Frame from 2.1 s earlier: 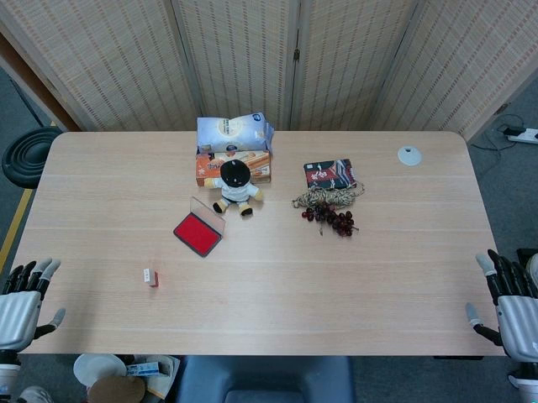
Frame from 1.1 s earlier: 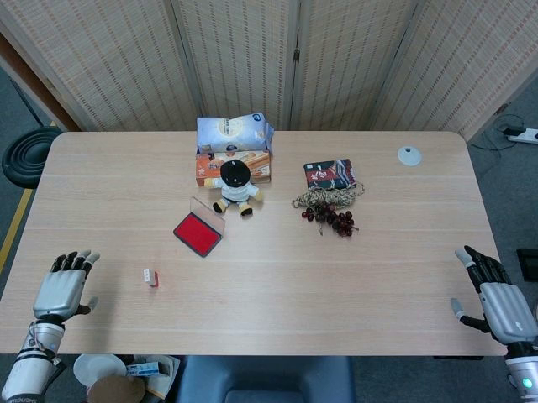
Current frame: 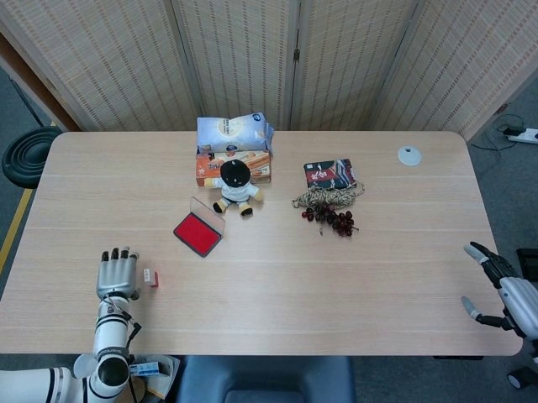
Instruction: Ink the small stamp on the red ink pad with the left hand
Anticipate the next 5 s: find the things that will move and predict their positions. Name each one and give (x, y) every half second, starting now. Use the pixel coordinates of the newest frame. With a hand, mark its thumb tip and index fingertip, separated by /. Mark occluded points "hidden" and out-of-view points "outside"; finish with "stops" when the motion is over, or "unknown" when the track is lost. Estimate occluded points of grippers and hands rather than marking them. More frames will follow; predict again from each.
small white and red stamp: (150, 278) (150, 278) (150, 278) (150, 278) (150, 278) (150, 277) (151, 270) (158, 253) (176, 245) hidden hidden
left robot hand: (139, 289)/(137, 254) (145, 284)/(141, 254) (146, 283)/(142, 256) (148, 282)/(146, 257) (148, 282)/(147, 262) (149, 281)/(147, 264) (149, 275)/(146, 259) (156, 258)/(153, 242) (175, 249)/(173, 233) (189, 242)/(188, 227) (199, 239)/(199, 224)
right robot hand: (463, 297)/(465, 247) (466, 299)/(467, 248) (466, 301)/(467, 249) (467, 301)/(467, 249) (467, 302)/(468, 249) (467, 301)/(467, 249) (468, 299)/(470, 247) (472, 292)/(477, 242) (479, 290)/(484, 239) (489, 291)/(495, 239) (493, 291)/(501, 239)

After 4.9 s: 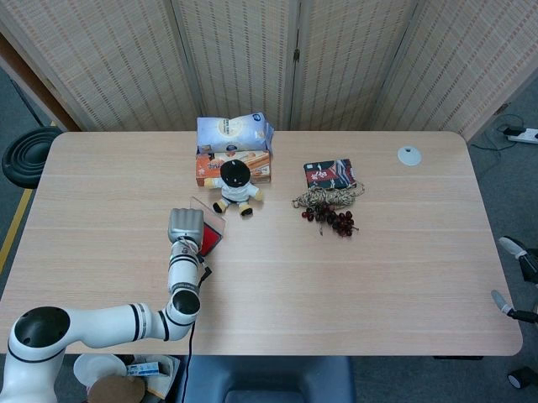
small white and red stamp: hidden hidden (196, 239) (195, 239) (192, 240) (169, 248) (165, 252) (165, 255) (168, 256) stops
left robot hand: (198, 238)/(198, 223) (200, 239)/(200, 224) (196, 243)/(196, 228) (194, 243)/(194, 228) (192, 244)/(192, 228) (167, 253)/(164, 237) (163, 257)/(161, 242) (162, 259)/(161, 244) (166, 260)/(165, 245) (161, 263)/(165, 226) (119, 277)/(116, 232)

